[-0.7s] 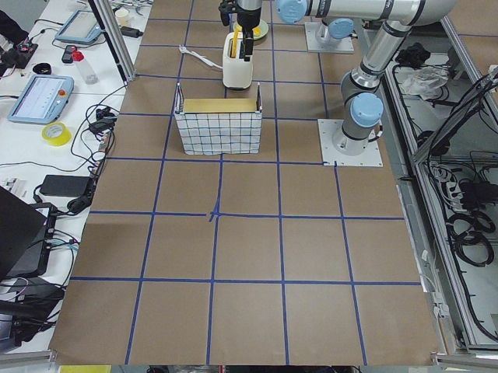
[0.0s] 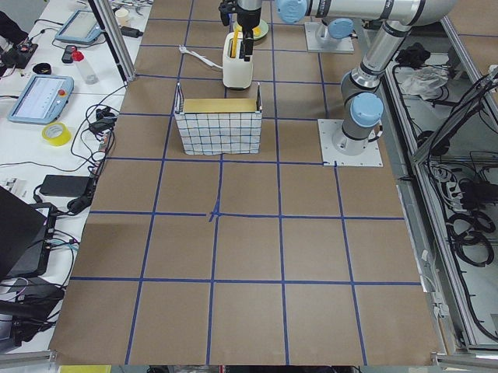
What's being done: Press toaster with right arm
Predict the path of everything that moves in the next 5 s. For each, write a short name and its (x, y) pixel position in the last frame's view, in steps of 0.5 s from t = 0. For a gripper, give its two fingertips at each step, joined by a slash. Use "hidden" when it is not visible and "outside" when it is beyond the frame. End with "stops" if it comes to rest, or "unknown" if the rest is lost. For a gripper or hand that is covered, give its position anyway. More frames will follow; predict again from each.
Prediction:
left gripper: (234, 33)/(237, 33) (234, 33)/(237, 33) (234, 33)/(237, 33) (234, 34)/(237, 34) (234, 35)/(237, 35) (234, 37)/(237, 37) (234, 39)/(237, 39) (234, 40)/(237, 40) stops

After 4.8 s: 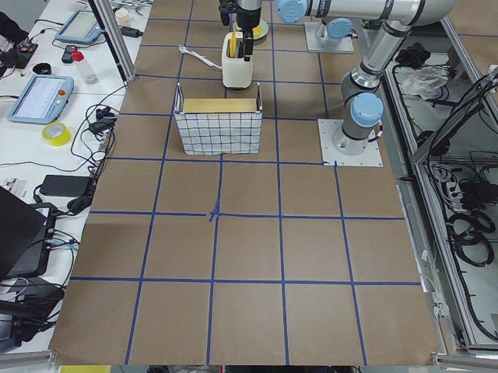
left gripper: (233, 44)/(236, 44) (233, 45)/(236, 45) (233, 46)/(236, 46) (233, 46)/(236, 46) (234, 42)/(236, 42) (234, 39)/(237, 39) (234, 37)/(237, 37) (234, 35)/(237, 35) stops

